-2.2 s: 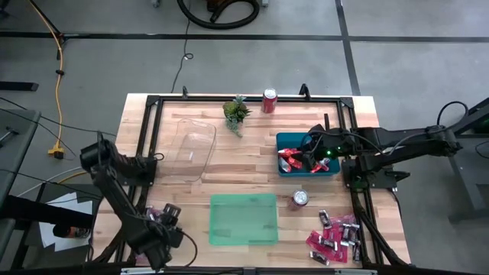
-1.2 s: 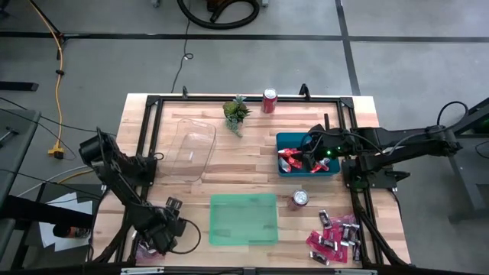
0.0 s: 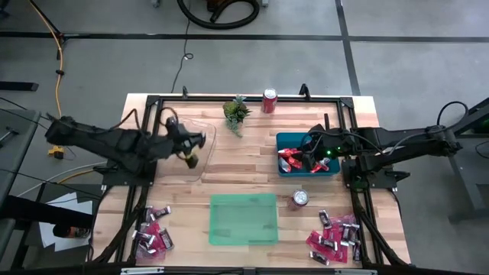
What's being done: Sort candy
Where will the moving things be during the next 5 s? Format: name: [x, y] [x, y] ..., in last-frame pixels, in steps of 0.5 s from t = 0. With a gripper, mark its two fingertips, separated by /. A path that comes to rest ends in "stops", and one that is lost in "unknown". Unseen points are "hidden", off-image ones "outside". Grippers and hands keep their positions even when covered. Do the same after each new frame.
brown and silver candy bar: [325, 218] [325, 218] [325, 218] [325, 218] [325, 218] hidden hidden hidden hidden hidden [299, 210]
robot's left gripper: [204, 135]/[204, 135] [201, 150]/[201, 150] [190, 144]/[190, 144] [187, 146]/[188, 146] [189, 135]/[196, 138] [209, 130]/[213, 135] [210, 139]/[214, 144] [209, 137]/[213, 143] [209, 137]/[213, 143] [209, 137]/[213, 143] [216, 134]/[219, 142]
robot's right gripper: [291, 156]/[296, 149] [291, 156]/[296, 149] [291, 154]/[297, 149] [291, 153]/[297, 147] [291, 153]/[297, 147] [295, 178]/[299, 172] [321, 228]/[327, 220] [324, 226]/[333, 219] [331, 217]/[334, 215] [334, 211]/[334, 211] [312, 175]/[312, 175]

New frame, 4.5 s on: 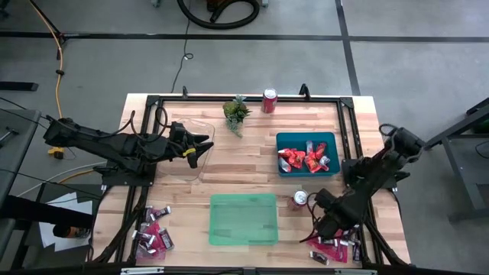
brown and silver candy bar: hidden [299, 210] [265, 176] [255, 169] [254, 170] [253, 171] [254, 171] [220, 143] hidden hidden hidden
robot's left gripper: [209, 137]/[213, 143] [216, 134]/[219, 142] [242, 156]/[244, 168] [249, 164]/[249, 177] [251, 167]/[251, 179] [253, 165]/[253, 177] [253, 171]/[253, 173] [222, 143]/[222, 143] [190, 147]/[190, 147] [193, 146]/[193, 146] [196, 139]/[200, 142]
robot's right gripper: [334, 211]/[334, 211] [312, 175]/[312, 175] [263, 170]/[263, 170] [259, 171]/[259, 171] [259, 171]/[259, 171] [258, 172]/[258, 172] [257, 171]/[258, 170] [270, 161]/[275, 149] [281, 161]/[288, 150] stops

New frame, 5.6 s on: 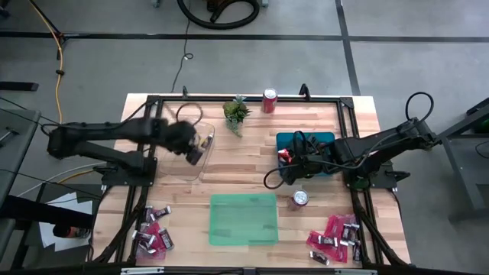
brown and silver candy bar: [161, 212] hidden hidden hidden hidden [191, 199] [204, 157] [191, 161] [180, 164] stops
robot's left gripper: [193, 150]/[199, 155] [174, 195]/[175, 205] [165, 208]/[166, 218] [165, 204]/[167, 213] [169, 214]/[169, 214] [202, 189]/[202, 189] [201, 141]/[201, 141] [189, 151]/[189, 151] [184, 157]/[184, 157] [185, 152]/[187, 158] [199, 157]/[206, 165]
robot's right gripper: [279, 162]/[288, 151] [280, 162]/[288, 152] [280, 162]/[288, 152] [280, 162]/[288, 152] [280, 162]/[289, 152] [277, 166]/[285, 155] [269, 168]/[276, 157] stops

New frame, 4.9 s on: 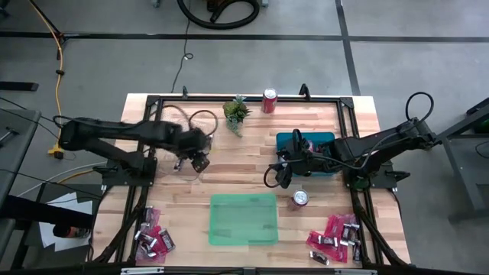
brown and silver candy bar: [328, 241] [328, 241] hidden hidden hidden hidden hidden [260, 176] [256, 170] [253, 164] [251, 163]
robot's left gripper: [197, 152]/[204, 160] [210, 165]/[215, 174] [212, 156]/[217, 165] [212, 157]/[217, 166] [212, 157]/[217, 166] [213, 157]/[217, 166] [219, 154]/[223, 165] [249, 165]/[250, 178] [254, 160]/[256, 173] [257, 162]/[257, 174] [253, 165]/[253, 165]
robot's right gripper: [270, 166]/[276, 155] [299, 213]/[303, 201] [323, 245]/[326, 233] [324, 247]/[324, 234] [322, 238]/[322, 232] [322, 236]/[322, 236] [289, 193]/[289, 193] [252, 163]/[252, 163] [251, 162]/[251, 162] [250, 159]/[250, 159] [253, 144]/[255, 140]

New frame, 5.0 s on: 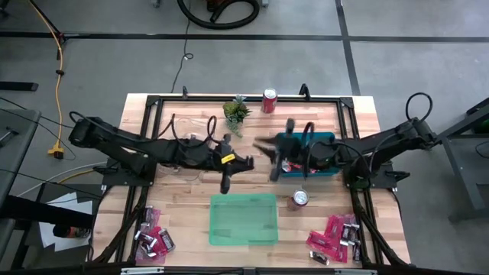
brown and silver candy bar: [251, 163] hidden hidden hidden hidden [197, 156] [197, 156] [197, 156] [197, 156] hidden hidden
brown and silver candy bar: [167, 240] [167, 240] [167, 240] [167, 240] [167, 240] [167, 240] [167, 240] hidden hidden hidden [238, 163]
robot's left gripper: [253, 165]/[253, 165] [201, 148]/[201, 148] [194, 158]/[194, 158] [191, 160]/[195, 161] [197, 154]/[203, 156] [210, 169]/[209, 174] [169, 245]/[165, 255] [171, 245]/[165, 253] [176, 240]/[170, 247] [186, 232]/[186, 232] [216, 183]/[216, 183]
robot's right gripper: [253, 144]/[255, 140] [271, 134]/[280, 122] [276, 141]/[286, 131] [274, 148]/[283, 138] [274, 148]/[283, 138] [274, 148]/[283, 138] [275, 151]/[283, 140] [277, 151]/[285, 140] [278, 151]/[286, 141] [278, 151]/[286, 141] [269, 166]/[273, 154]

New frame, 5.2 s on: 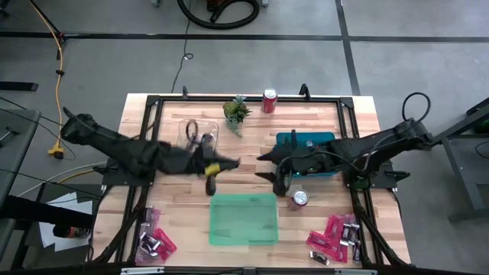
brown and silver candy bar: [238, 163] [223, 156] [208, 150] [204, 151] stops
robot's left gripper: [236, 164]/[236, 164] [233, 149]/[233, 149] [206, 145]/[206, 145] [204, 148]/[204, 148] [203, 147]/[205, 148] [205, 135]/[209, 135] [212, 118]/[212, 123] [227, 122]/[229, 131] [225, 119]/[228, 128] [225, 119]/[228, 128] [221, 114]/[224, 125]
robot's right gripper: [255, 173]/[258, 159] [252, 171]/[255, 157] [256, 172]/[260, 159] [256, 172]/[260, 159] [256, 172]/[260, 159] [257, 173]/[261, 159] [285, 190]/[285, 178] [320, 262]/[322, 249] [323, 268]/[326, 256] [324, 265]/[328, 253] [325, 267]/[325, 266]

